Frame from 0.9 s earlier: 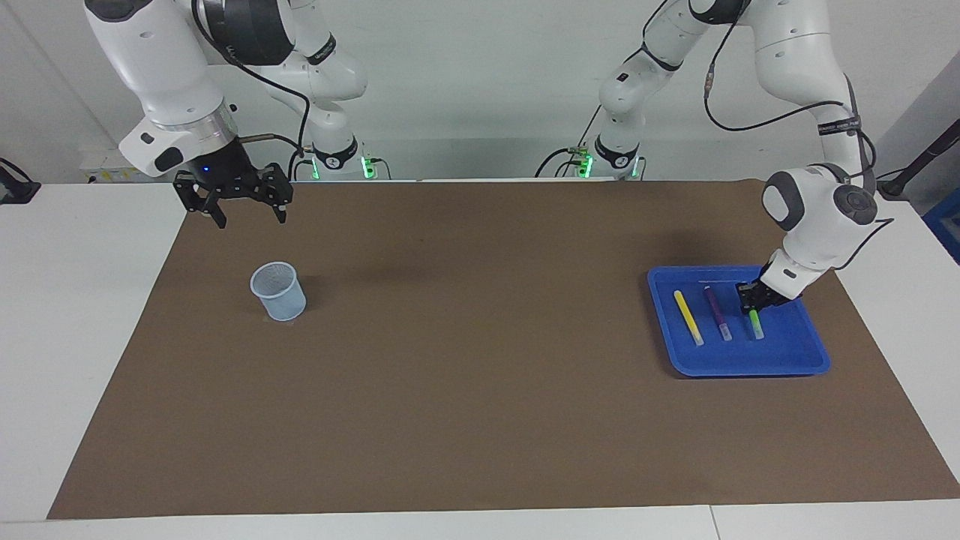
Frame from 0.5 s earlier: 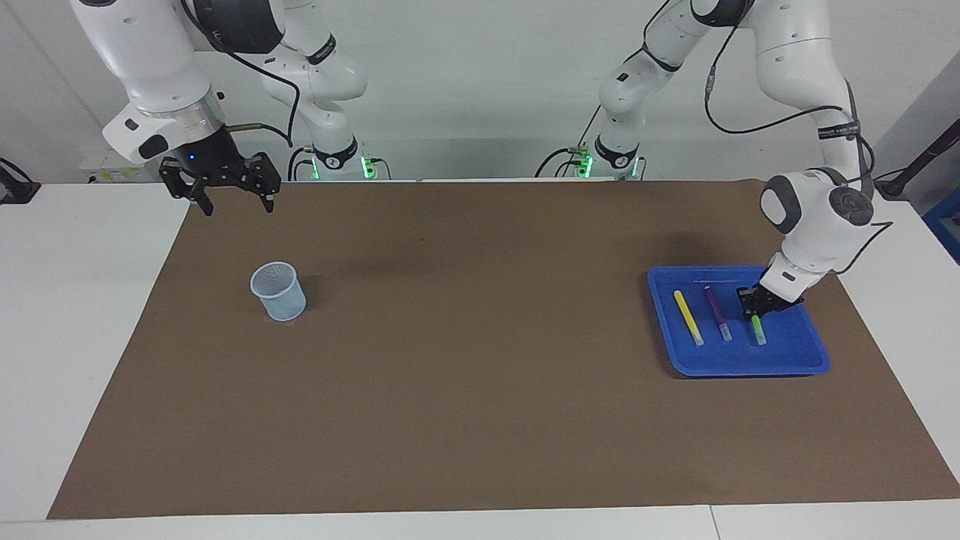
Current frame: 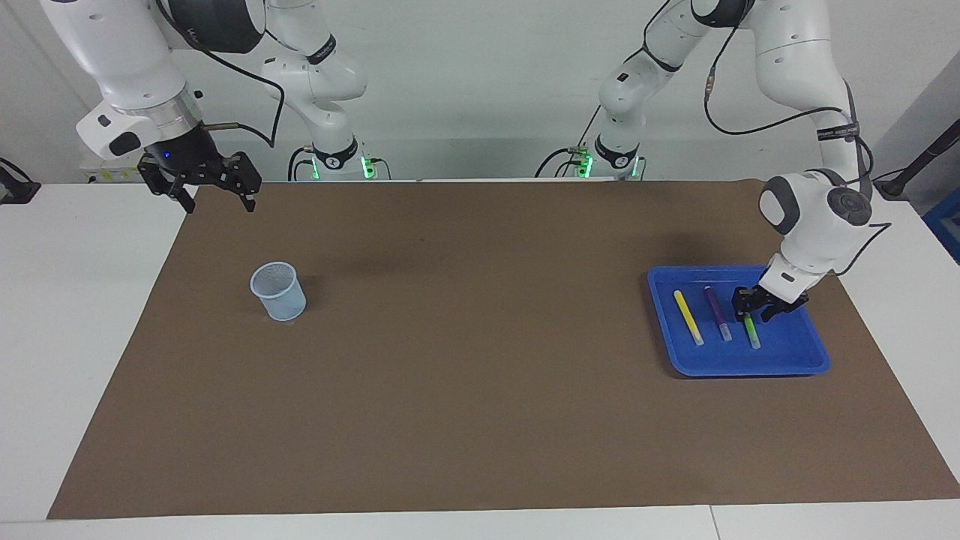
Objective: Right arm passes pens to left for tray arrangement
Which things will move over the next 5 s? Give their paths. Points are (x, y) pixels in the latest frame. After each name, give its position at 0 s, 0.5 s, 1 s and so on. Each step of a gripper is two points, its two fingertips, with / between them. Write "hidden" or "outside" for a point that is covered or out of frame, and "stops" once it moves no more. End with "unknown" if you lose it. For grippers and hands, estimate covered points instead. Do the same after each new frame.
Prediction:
robot's left gripper: (741, 320)/(764, 320) (734, 317)/(774, 318) (738, 307)/(782, 305) (719, 285)/(767, 280) (720, 241)/(768, 234) (735, 193)/(784, 185) (730, 169)/(775, 166) (719, 173)/(764, 170) (720, 175)/(765, 172) (732, 172)/(776, 168) (745, 173)/(790, 167)

